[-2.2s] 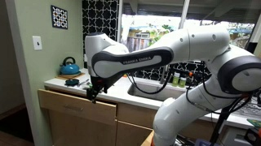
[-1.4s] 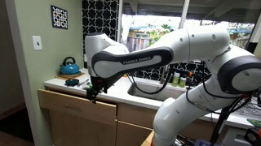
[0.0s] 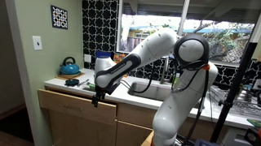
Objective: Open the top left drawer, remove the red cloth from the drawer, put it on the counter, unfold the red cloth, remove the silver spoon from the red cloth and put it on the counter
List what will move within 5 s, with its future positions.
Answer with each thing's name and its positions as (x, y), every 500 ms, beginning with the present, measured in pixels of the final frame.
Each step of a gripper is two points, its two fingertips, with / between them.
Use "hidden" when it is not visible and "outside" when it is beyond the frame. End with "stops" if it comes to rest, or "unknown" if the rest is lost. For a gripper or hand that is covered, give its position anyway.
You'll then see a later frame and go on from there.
wooden drawer: (77, 105) (77, 105) (77, 105) (77, 105) (76, 106) (74, 108) (68, 112) (62, 116) (60, 117) stops
red cloth: hidden hidden hidden hidden hidden hidden (99, 111) (93, 114) (90, 116) stops
gripper: (103, 99)/(96, 107) (106, 101)/(100, 108) (108, 103)/(102, 110) (108, 102)/(103, 109) (108, 105)/(102, 111) (106, 108)/(98, 113) (101, 118)/(92, 123) (98, 115)/(88, 119) (97, 113)/(86, 116) (95, 113)/(84, 114) (96, 115)/(85, 115)

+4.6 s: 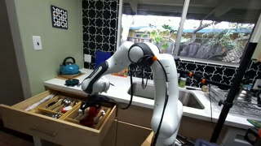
red cloth: (90, 116) (90, 116) (90, 116) (91, 115) (92, 113) (94, 109) (96, 106) (105, 100) (109, 98) (114, 93) (121, 87)
gripper: (95, 113)/(84, 114) (96, 115)/(85, 116) (94, 118)/(86, 118) (90, 118)/(89, 118) (87, 115)/(86, 115) (87, 110)/(86, 110) (94, 106)/(92, 106) (105, 101)/(104, 101) (108, 99)/(107, 99) (112, 94)/(111, 94) (121, 87)/(120, 87)

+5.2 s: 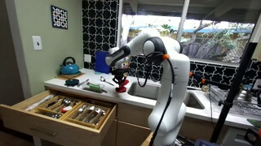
silver spoon: hidden hidden hidden hidden (119, 90) (119, 90) (119, 90) (119, 90) (119, 88) (119, 86) (116, 85)
gripper: (122, 87)/(121, 87) (121, 88)/(120, 89) (122, 88)/(118, 89) (121, 85)/(112, 85) (125, 82)/(116, 81) (124, 86)/(119, 85) (122, 88)/(119, 88) (121, 90)/(118, 89) (120, 90)/(120, 90) (120, 88)/(120, 88) (117, 83)/(116, 83)

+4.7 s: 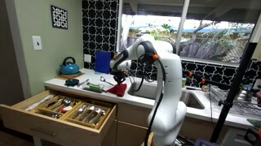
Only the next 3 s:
silver spoon: (119, 85) (113, 85) (107, 86) (105, 87) stops
gripper: (119, 85)/(119, 85) (114, 84)/(114, 84) (110, 85)/(109, 84) (107, 86)/(107, 86) (108, 86)/(104, 85) (110, 76)/(102, 74) (117, 72)/(110, 69)

